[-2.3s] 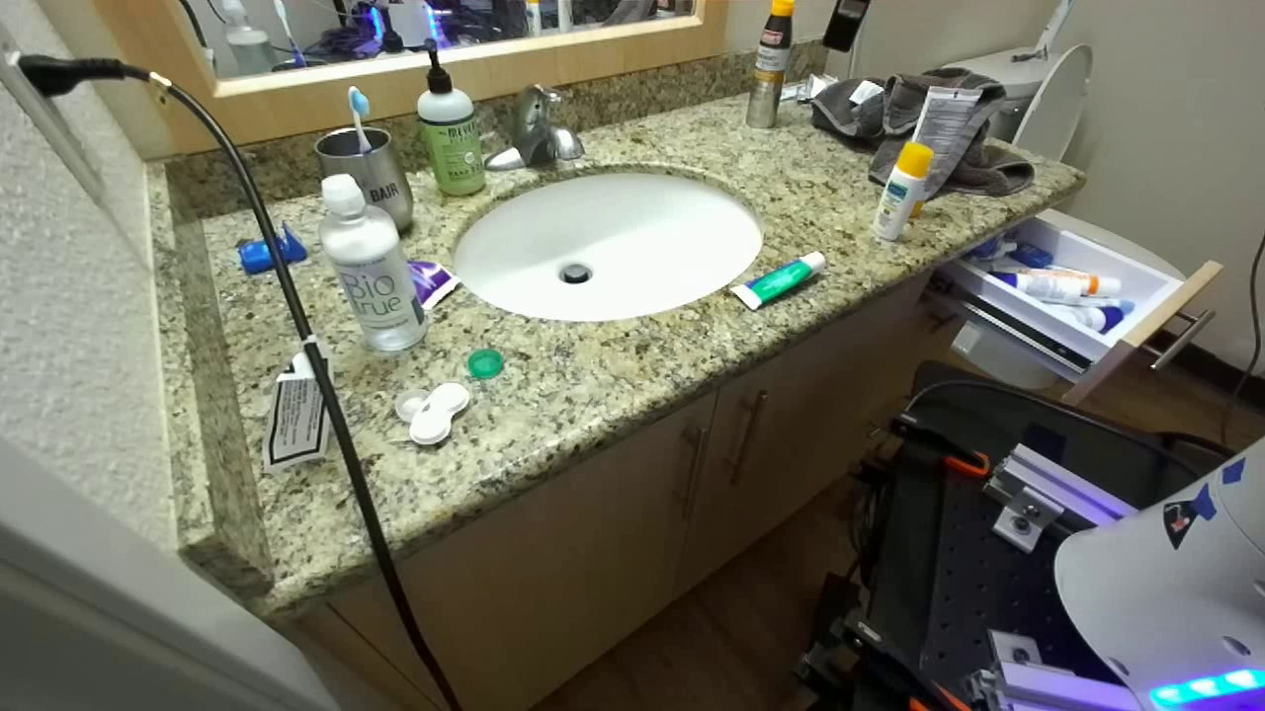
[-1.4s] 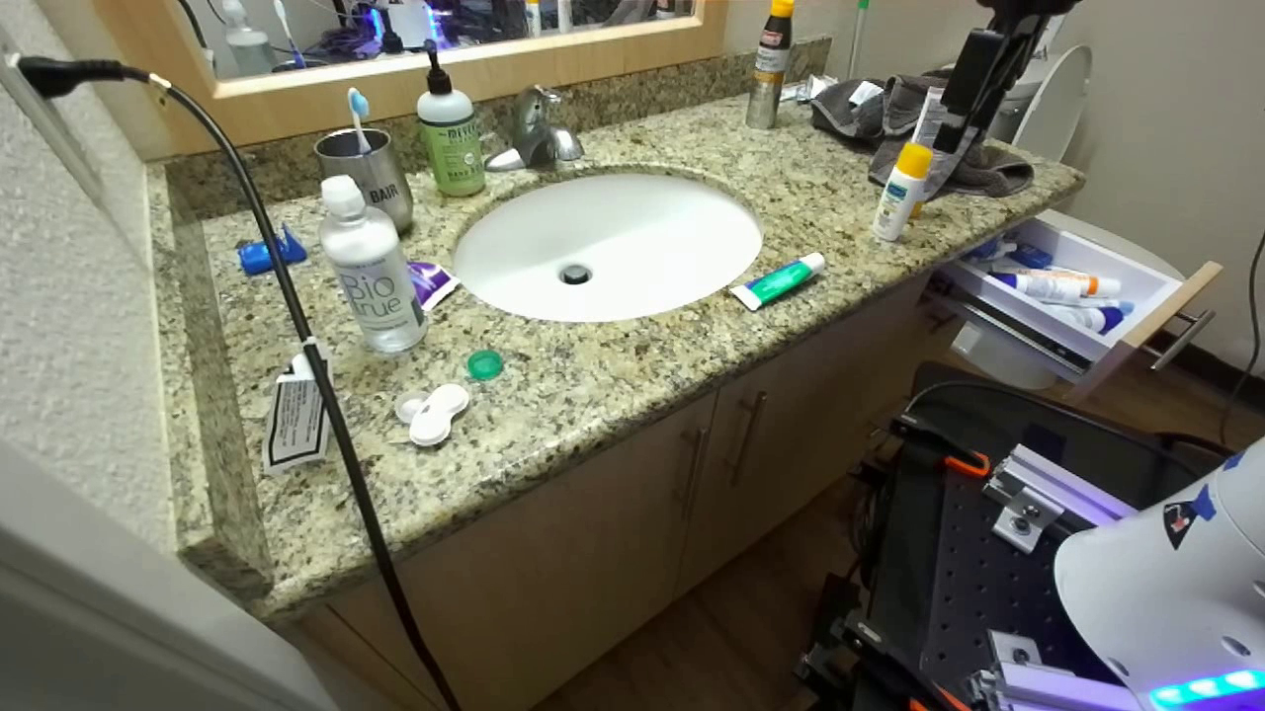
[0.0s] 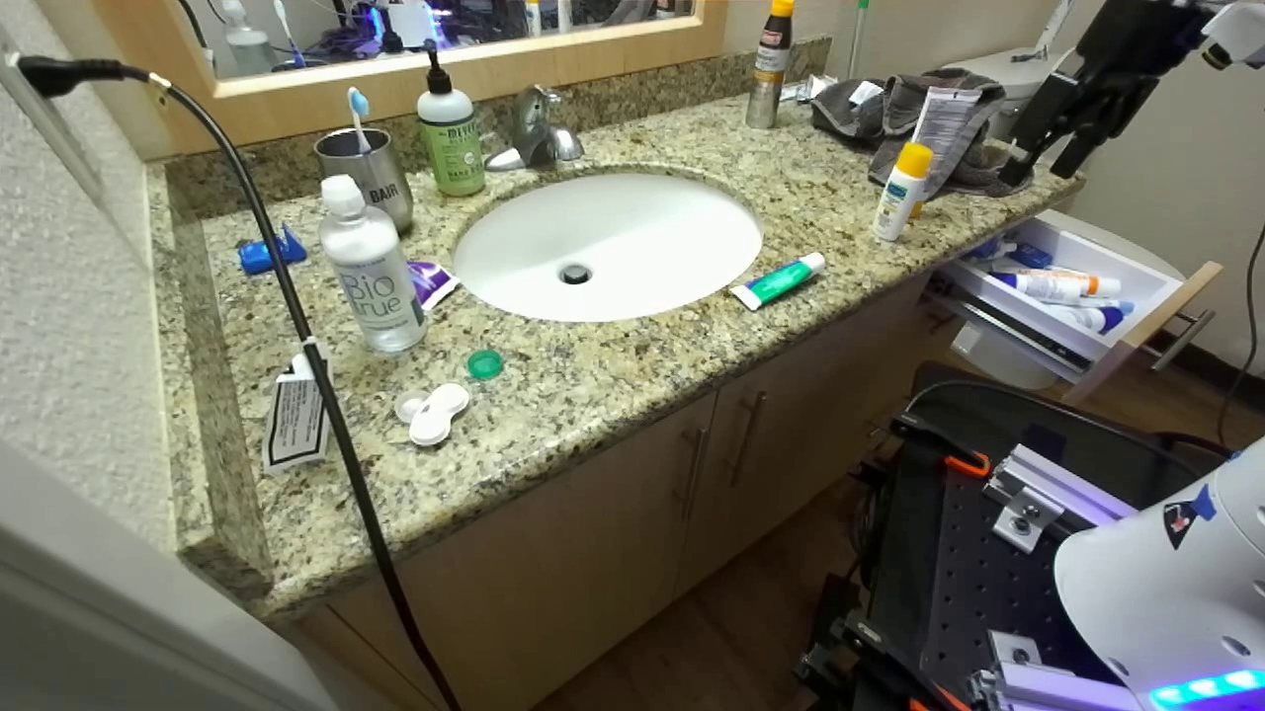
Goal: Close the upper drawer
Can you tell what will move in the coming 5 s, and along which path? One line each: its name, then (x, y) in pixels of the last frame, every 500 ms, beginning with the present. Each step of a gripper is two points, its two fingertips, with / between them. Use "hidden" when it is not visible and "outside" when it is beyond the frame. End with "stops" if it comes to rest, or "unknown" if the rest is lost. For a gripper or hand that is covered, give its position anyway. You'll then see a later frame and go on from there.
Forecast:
white drawer with wooden front and metal handle: (1077, 296) (1077, 296) (1077, 296) (1077, 296) (1077, 296) (1077, 296) (1075, 296) (1062, 292) (1032, 283) stops
gripper: (1056, 174)/(1010, 183) (1114, 205)/(1051, 205) (1146, 255)/(1071, 254) (1163, 258)/(1086, 256) outside/(1191, 288) outside/(1193, 317) outside/(1175, 331) (1239, 343)/(1147, 340) (1169, 323)/(1092, 302) (1125, 308)/(1058, 279) (1152, 308)/(1081, 288)

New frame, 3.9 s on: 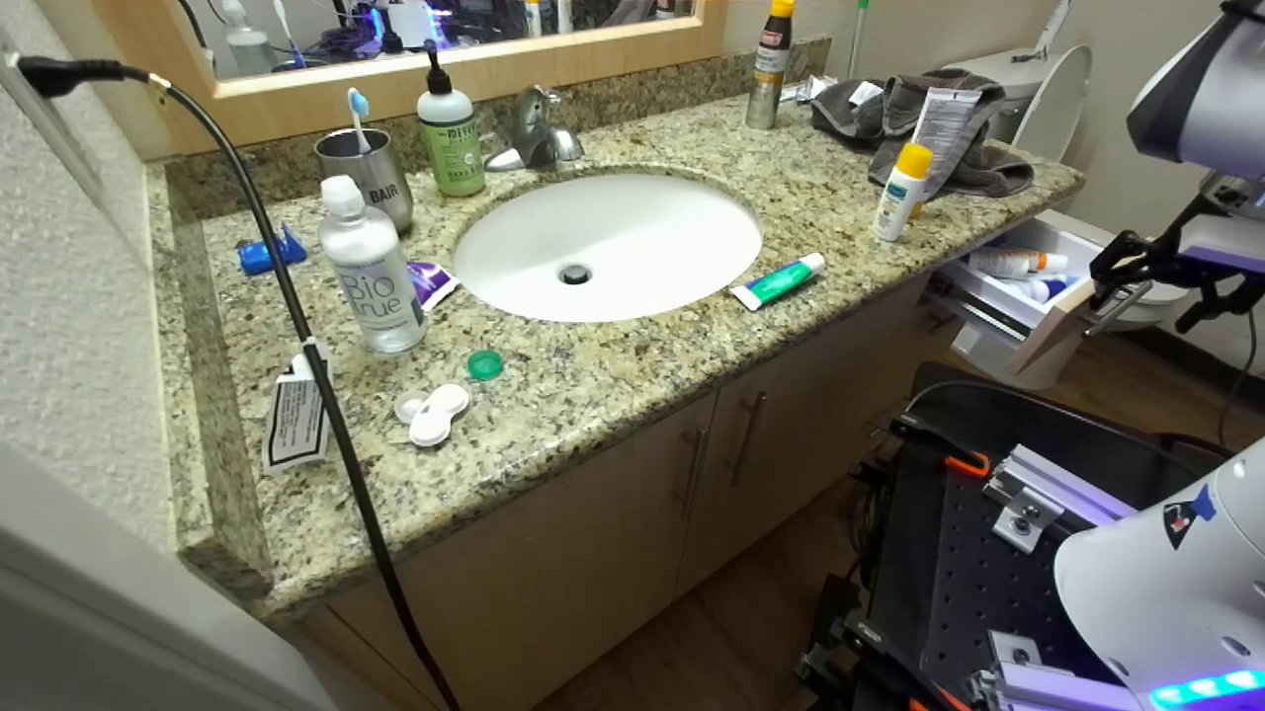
white drawer with wooden front and metal handle: (1032, 282) (1034, 283) (1037, 284) (1040, 285) (1048, 287) (1055, 290) (1060, 292) (1060, 292) (1057, 290) (1014, 278) (988, 273)
gripper: (1177, 326)/(1097, 308) (1125, 309)/(1058, 280) (1145, 307)/(1075, 286) (1171, 317)/(1098, 296) (1180, 319)/(1107, 297) (1209, 326)/(1131, 311) (1227, 324)/(1145, 314) (1245, 327)/(1160, 322) (1225, 336)/(1138, 330) (1129, 320)/(1054, 300) (1075, 308)/(1014, 281)

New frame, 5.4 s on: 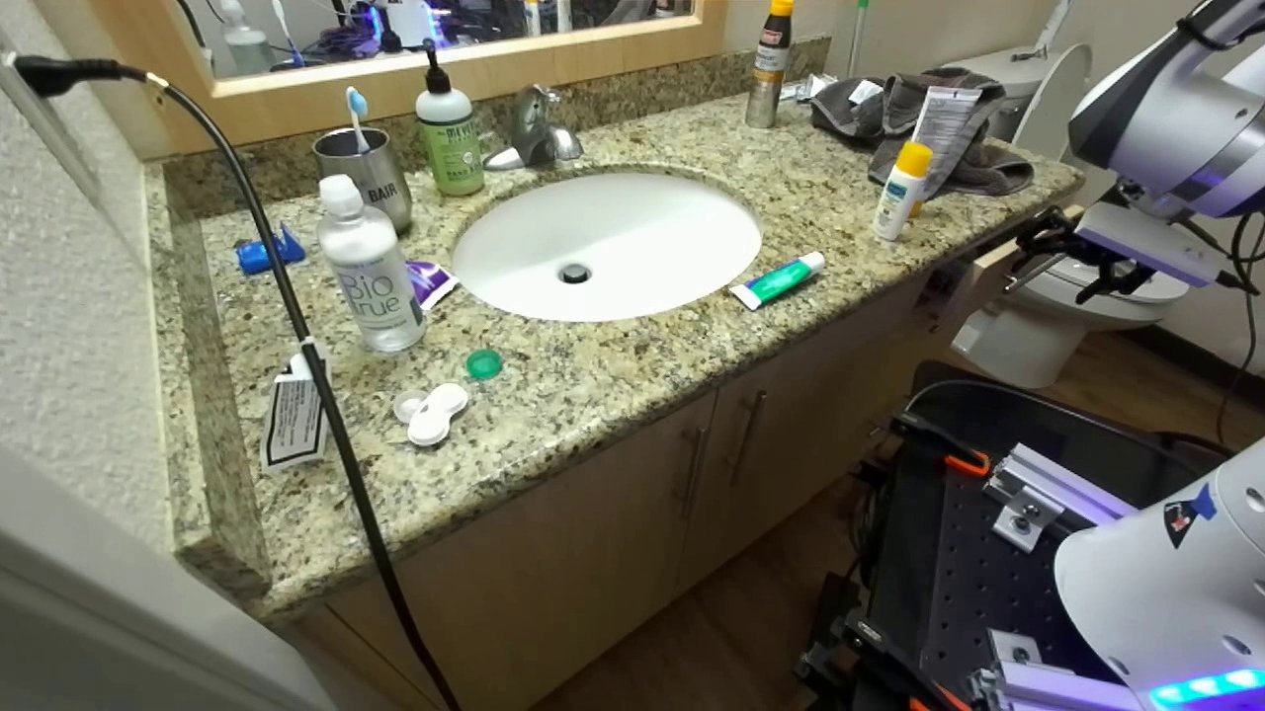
gripper: (1076, 300)/(1016, 273) (1076, 264)/(1024, 235) (1131, 286)/(1074, 267) (1170, 298)/(1099, 286) (1175, 275)/(1096, 259) (1193, 277)/(1110, 261) (1160, 286)/(1080, 271) (1135, 283)/(1058, 267) (1101, 290)/(1028, 275) (1074, 298)/(1007, 276) (1065, 302)/(1004, 274)

